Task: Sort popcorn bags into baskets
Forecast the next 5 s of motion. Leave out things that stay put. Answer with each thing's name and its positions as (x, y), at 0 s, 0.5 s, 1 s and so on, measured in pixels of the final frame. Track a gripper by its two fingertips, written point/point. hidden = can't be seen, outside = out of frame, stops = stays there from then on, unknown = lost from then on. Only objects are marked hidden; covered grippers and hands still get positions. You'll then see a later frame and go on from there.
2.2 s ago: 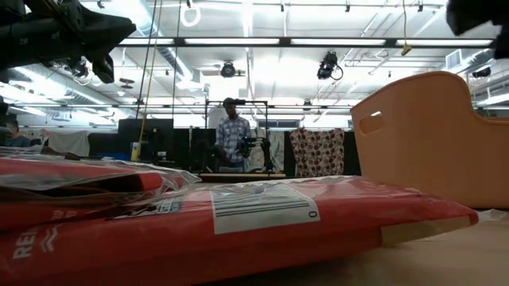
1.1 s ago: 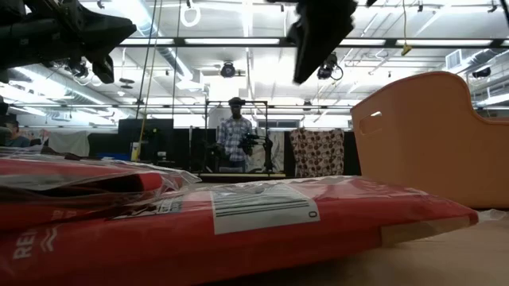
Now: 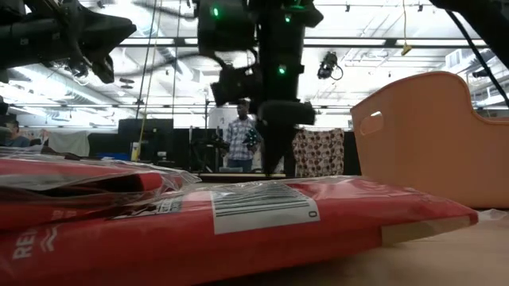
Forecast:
red popcorn bag: hidden hidden hidden hidden hidden hidden (288, 115) (321, 54) (351, 13) (391, 38) (436, 68)
robot's right gripper: (269, 174)/(267, 171) (249, 163)/(245, 158) (209, 159)/(208, 150) (228, 202)/(226, 184) (233, 207)/(232, 203) (223, 163)/(223, 163) (240, 68)/(239, 68) outside outside outside (374, 23)/(374, 23)

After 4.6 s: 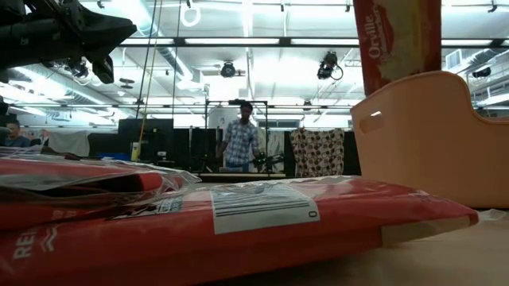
red popcorn bag: (399, 46) (445, 73) (472, 89) hidden hidden hidden hidden hidden hidden hidden hidden
red popcorn bag: (89, 168) (89, 168) (89, 168) (89, 168) (89, 168) (89, 168) (89, 168) (89, 168) (89, 168) (93, 171) (108, 182)
robot's left gripper: (135, 27)/(133, 24) (135, 27)/(133, 24) (135, 27)/(133, 24) (135, 27)/(133, 24) (135, 28)/(133, 24) (136, 28)/(134, 25) (111, 17)/(106, 12) (89, 18)/(82, 11) (85, 47)/(16, 3) (29, 128)/outside (155, 174)/(130, 202)
robot's right gripper: outside (393, 36)/(393, 37) (440, 53)/(440, 53) (470, 58)/(470, 58) (399, 71)/(400, 77) (314, 23)/(310, 33) (288, 45)/(280, 57) (312, 57)/(297, 69) (316, 58)/(300, 68) (291, 58)/(284, 62) (288, 51)/(281, 57)

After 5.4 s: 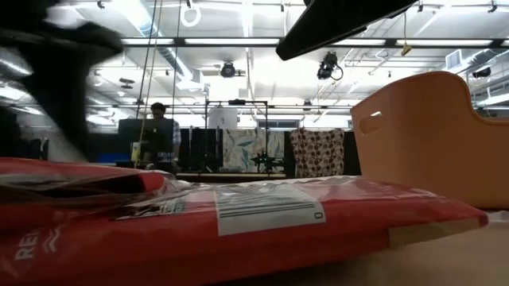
red popcorn bag: (111, 184) (111, 184) (111, 184) (112, 183) (118, 164) (144, 135) (184, 108) (223, 81) (331, 46) (440, 12) (464, 63)
robot's left gripper: (87, 161)/(30, 180) outside (16, 187)/outside (4, 213)/outside (15, 157)/(14, 158) (77, 85)/(76, 85) (113, 28)/(113, 28) (120, 13)/(105, 1) outside stops
robot's right gripper: (290, 50)/(283, 56) (289, 47)/(282, 54) (289, 47)/(282, 54) (287, 42)/(280, 50) (253, 9)/(247, 15) (234, 9)/(230, 15) (244, 29)/(238, 30) (267, 32)/(265, 33) outside outside (494, 10)/(490, 15)

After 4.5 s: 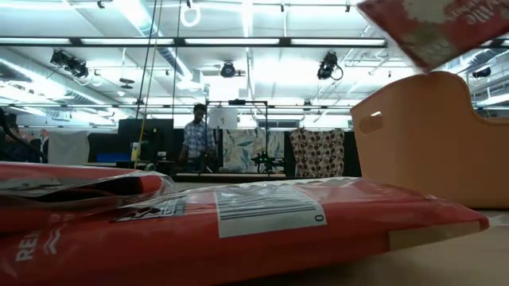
red popcorn bag: (440, 12) (464, 63) (485, 111) hidden hidden hidden hidden hidden hidden hidden hidden
red popcorn bag: (69, 192) (69, 192) (69, 192) (69, 192) (74, 192) (105, 193) (151, 196) (151, 196) (151, 196) (146, 196) (151, 138)
red popcorn bag: (227, 234) (227, 234) (227, 234) (227, 234) (230, 233) (244, 228) (251, 221) (251, 221) (251, 221) (252, 221) (254, 224)
robot's left gripper: outside outside outside (110, 23)/(85, 6) (97, 147)/(28, 154) (203, 184)/(188, 205) (201, 128)/(186, 141) (103, 145)/(64, 165) (119, 194)/(83, 231) (111, 208)/(99, 221) (121, 114)/(120, 114)
robot's right gripper: outside (494, 10)/(490, 15) (502, 80)/(499, 86) (496, 71)/(491, 81) outside outside outside/(380, 1) (364, 10)/(356, 22) (363, 6)/(355, 20) outside outside

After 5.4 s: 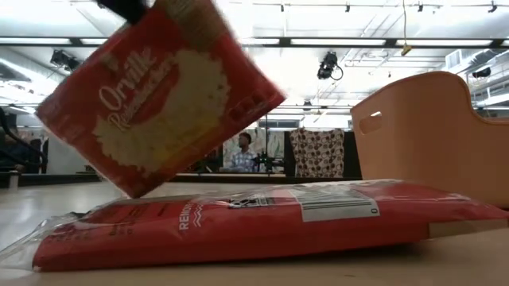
red popcorn bag: (161, 94) (193, 81) (170, 98) (312, 8) (373, 2) (452, 41) (485, 70) (460, 72) (455, 86) (464, 108) (473, 130)
robot's left gripper: (145, 25)/(144, 24) outside outside outside outside outside outside outside outside outside (173, 102)/(152, 96)
robot's right gripper: outside outside (243, 11)/(242, 12) outside outside outside (496, 21)/(496, 21) outside (485, 60)/(485, 60) outside (436, 35)/(431, 43)

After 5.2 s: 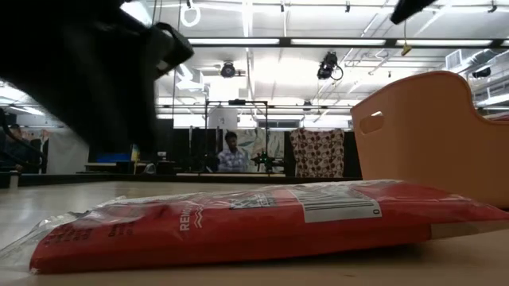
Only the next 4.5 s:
red popcorn bag: (255, 226) (255, 225) (255, 225) (264, 204) (286, 151) (237, 99) (220, 49) (273, 25) (327, 17) (383, 9)
robot's left gripper: (148, 151)/(110, 152) (130, 144)/(85, 171) (153, 191)/(118, 219) (140, 217)/(139, 218) (189, 71)/(189, 71) outside outside outside outside outside
robot's right gripper: (406, 14)/(397, 23) (394, 10)/(381, 20) outside outside outside outside outside/(290, 18) outside outside outside

